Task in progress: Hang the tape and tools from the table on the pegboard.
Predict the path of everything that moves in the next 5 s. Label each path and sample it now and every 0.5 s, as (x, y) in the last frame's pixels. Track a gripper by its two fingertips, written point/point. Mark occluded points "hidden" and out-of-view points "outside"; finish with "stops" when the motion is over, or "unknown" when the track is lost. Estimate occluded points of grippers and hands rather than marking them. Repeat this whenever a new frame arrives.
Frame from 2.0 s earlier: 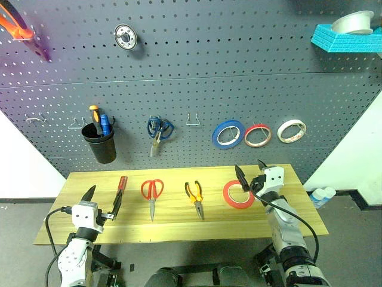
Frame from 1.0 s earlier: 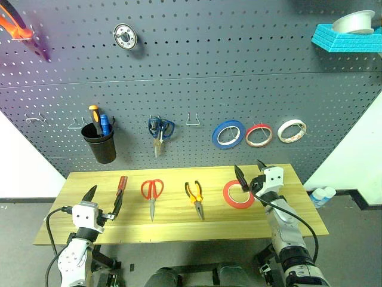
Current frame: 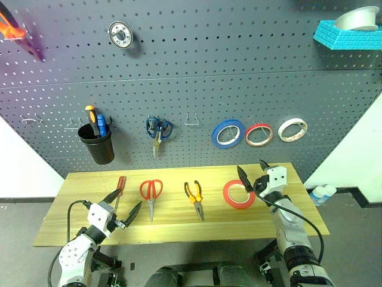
red tape roll: (239, 194) (236, 193) (236, 192) (238, 191) (240, 187) (241, 185) (243, 186) (243, 186) (249, 179) (272, 165) (286, 150)
orange and black pliers: (195, 199) (193, 199) (193, 198) (195, 195) (196, 192) (196, 190) (198, 190) (198, 190) (198, 190) (197, 190) (195, 190)
red-handled scissors: (151, 197) (149, 197) (148, 197) (150, 193) (150, 189) (150, 187) (152, 186) (152, 185) (152, 185) (151, 186) (149, 187)
red-handled screwdriver: (119, 195) (115, 196) (115, 196) (117, 192) (116, 187) (116, 185) (118, 183) (119, 182) (119, 182) (118, 183) (115, 185)
left gripper: (122, 188)/(142, 201) (144, 172)/(159, 190) (139, 191)/(152, 210) (135, 192)/(146, 212) (136, 189)/(149, 208) (138, 187)/(151, 206) (137, 188)/(151, 206) (139, 182)/(154, 201) (140, 175)/(155, 193) (140, 166)/(154, 185) (139, 163)/(152, 182)
right gripper: (237, 165)/(260, 159) (236, 165)/(258, 159) (235, 169)/(255, 161) (230, 180)/(247, 167) (229, 197)/(243, 181) (232, 207)/(243, 190) (235, 206)/(244, 192) (239, 201)/(243, 195) (242, 192)/(247, 186) (257, 173)/(264, 170) (268, 157)/(276, 156)

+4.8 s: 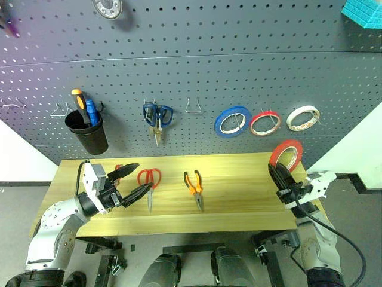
red tape roll: (286, 157) (285, 139) (273, 134) (268, 128) (265, 125) (267, 127) (271, 126) (275, 121) (280, 117) stops
orange and black pliers: (195, 190) (194, 190) (194, 190) (194, 190) (194, 190) (196, 190) (197, 188) (197, 185) (196, 182) stops
red-handled scissors: (149, 187) (148, 187) (148, 187) (148, 187) (148, 187) (150, 186) (151, 185) (150, 181) (149, 177) stops
red-handled screwdriver: (116, 184) (114, 185) (114, 185) (114, 185) (114, 185) (117, 184) (117, 182) (115, 178) (113, 175) stops
left gripper: (140, 164)/(153, 183) (137, 163)/(150, 182) (139, 159)/(152, 179) (138, 161)/(152, 181) (126, 173)/(140, 192) (114, 186)/(128, 203) (110, 188)/(126, 206) (108, 188)/(125, 206) (107, 188)/(124, 206) (106, 188)/(124, 207) (103, 192)/(119, 212)
right gripper: (268, 164)/(277, 162) (267, 148)/(276, 146) (256, 143)/(265, 140) (246, 148)/(262, 142) (229, 165)/(248, 155) (206, 184)/(222, 172) (195, 190)/(208, 179) (192, 189)/(205, 178) (190, 188)/(202, 176) (188, 186)/(199, 174) (188, 183)/(199, 173)

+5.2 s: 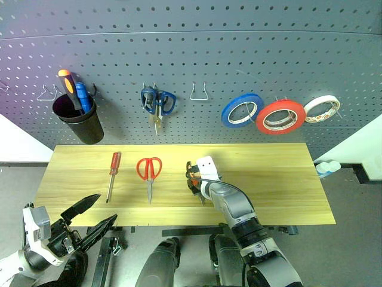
red tape roll: (281, 117) (281, 117) (283, 116) (283, 116) (277, 118) (269, 125) (263, 128) (261, 128) (261, 127) (264, 123) (266, 120)
orange and black pliers: (197, 181) (196, 181) (198, 179) (204, 170) (215, 145) (213, 118) (205, 84) (195, 69) (193, 68) (192, 68) (199, 65)
red-handled scissors: (149, 176) (149, 176) (149, 176) (149, 176) (148, 178) (150, 184) (148, 186) (147, 188) (147, 187) (147, 183) (146, 181)
red-handled screwdriver: (113, 173) (113, 173) (113, 173) (113, 173) (113, 175) (116, 181) (115, 184) (114, 186) (114, 185) (113, 182) (112, 179)
left gripper: (101, 194)/(117, 214) (100, 192)/(118, 212) (109, 180)/(127, 199) (117, 167)/(135, 187) (122, 164)/(139, 182) (118, 155)/(137, 173) (110, 156)/(131, 172) (106, 157)/(128, 173) (107, 160)/(129, 177) (108, 164)/(131, 181) (109, 163)/(131, 180)
right gripper: (189, 182)/(199, 173) (193, 183)/(200, 178) (194, 182)/(202, 178) (199, 175)/(211, 169) (208, 149)/(221, 143) (205, 124)/(219, 118) (195, 89)/(211, 86) (186, 73)/(203, 71) (184, 73)/(201, 71) (183, 72)/(201, 70) (188, 68)/(207, 66)

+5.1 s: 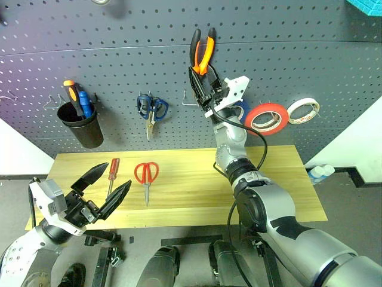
orange and black pliers: (201, 65) (196, 78) (190, 91) (191, 91) (192, 91) (191, 91) (191, 91) (192, 89) (190, 88) (187, 88) (187, 87)
red-handled scissors: (146, 181) (146, 180) (146, 179) (146, 179) (146, 179) (145, 179) (146, 179) (145, 178) (144, 177) (143, 177) (142, 172)
left gripper: (109, 163)/(131, 180) (108, 164)/(131, 181) (109, 163)/(131, 181) (110, 160)/(132, 178) (116, 155)/(137, 171) (125, 161)/(147, 168) (132, 178)/(156, 182) (131, 181)/(155, 183) (131, 180)/(155, 182) (135, 181)/(148, 182) (137, 180)/(141, 181)
right gripper: (189, 67)/(209, 65) (183, 81)/(206, 75) (175, 95)/(201, 85) (193, 83)/(221, 74) (210, 96)/(234, 84) (212, 173)/(221, 146) (211, 184)/(216, 153) (213, 181)/(218, 152) (213, 178)/(219, 150) (213, 173)/(220, 145) (214, 169)/(222, 142)

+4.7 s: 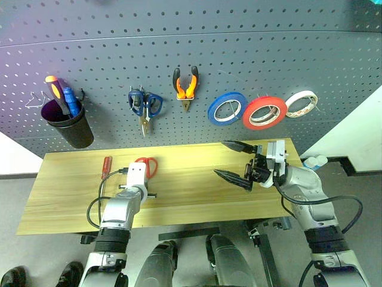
red-handled scissors: (144, 176) (141, 170) (138, 165) (136, 157) (137, 148) (132, 141) (128, 127) (130, 117) (133, 112) (135, 110) (135, 116)
left gripper: (139, 182)/(144, 182) (135, 178)/(140, 179) (132, 175)/(136, 176) (130, 166)/(134, 167) (130, 156)/(134, 158) (124, 148)/(128, 150) (120, 135)/(124, 137) (122, 125)/(126, 127) (126, 120)/(130, 122) (128, 118)/(132, 120) (123, 122)/(134, 127)
right gripper: (214, 170)/(221, 142) (215, 169)/(222, 143) (217, 169)/(224, 144) (222, 176)/(225, 148) (227, 168)/(231, 142) (229, 162)/(234, 137) (225, 165)/(230, 136) (223, 172)/(228, 142) (223, 184)/(227, 154) (228, 192)/(232, 163) (231, 187)/(236, 158)

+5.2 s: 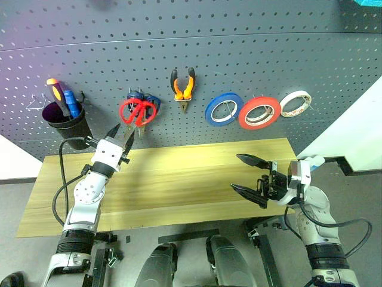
red tape roll: (260, 112) (260, 112) (260, 112) (264, 108) (268, 102) (272, 97) (273, 97) (273, 96) (274, 97) (277, 100) (277, 103)
orange and black pliers: (183, 89) (183, 89) (182, 89) (183, 83) (183, 75) (183, 69) (183, 68) (183, 68) (185, 68) (189, 70) (193, 73)
red-handled scissors: (135, 118) (135, 116) (141, 116) (140, 111) (134, 105) (128, 100) (134, 99) (132, 99) (131, 99) (138, 99) (140, 100)
red-handled screwdriver: (104, 180) (104, 180) (103, 180) (101, 176) (99, 173) (97, 170) (96, 170) (94, 169) (91, 171) (86, 175) (89, 173)
left gripper: (120, 123)/(134, 130) (117, 152)/(141, 164) (83, 168)/(109, 173) (73, 170)/(100, 172) (78, 168)/(105, 169) (84, 166)/(110, 166) (87, 165)/(105, 165) (91, 166)/(98, 166) (88, 168)/(96, 167) (82, 171)/(91, 171) (85, 167)/(95, 167)
right gripper: (231, 184)/(236, 155) (228, 184)/(233, 154) (223, 188)/(224, 156) (226, 196)/(227, 163) (229, 199)/(232, 165) (232, 199)/(236, 166) (232, 197)/(236, 164) (231, 194)/(236, 162) (231, 189)/(236, 157) (230, 183)/(235, 152) (230, 178)/(233, 148)

